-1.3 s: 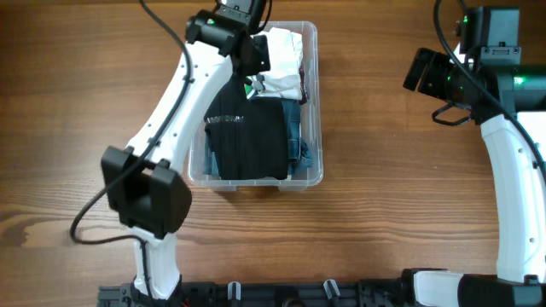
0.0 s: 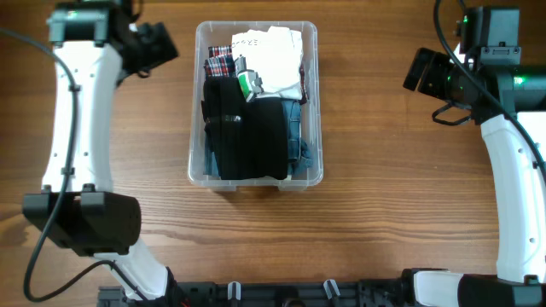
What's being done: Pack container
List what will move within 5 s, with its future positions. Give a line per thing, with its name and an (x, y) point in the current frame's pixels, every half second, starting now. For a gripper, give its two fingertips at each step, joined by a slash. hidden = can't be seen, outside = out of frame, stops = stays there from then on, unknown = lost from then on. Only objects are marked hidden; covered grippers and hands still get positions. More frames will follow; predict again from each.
robot's left gripper: (123, 74)/(166, 54) (92, 81)/(133, 55) stops
robot's right gripper: (413, 72)/(462, 88) (413, 72)/(462, 88) (413, 72)/(462, 88) (403, 75)/(458, 87) (407, 182)/(459, 186) (428, 175)/(482, 178) (393, 154)/(445, 143) (383, 155)/(430, 148) (375, 161)/(421, 154) stops

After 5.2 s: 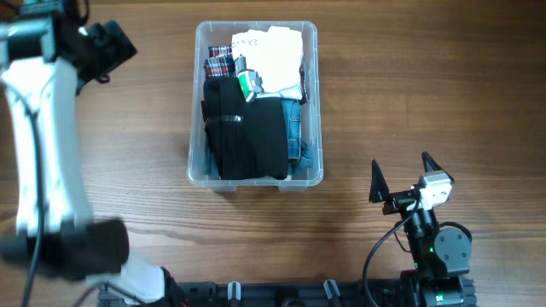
robot's left gripper: (80, 77)/(123, 49) outside/(44, 105) (45, 279)/(101, 252) (115, 178)/(158, 171) (125, 153)/(175, 155) (139, 158)/(185, 159) (144, 166)/(187, 165) stops

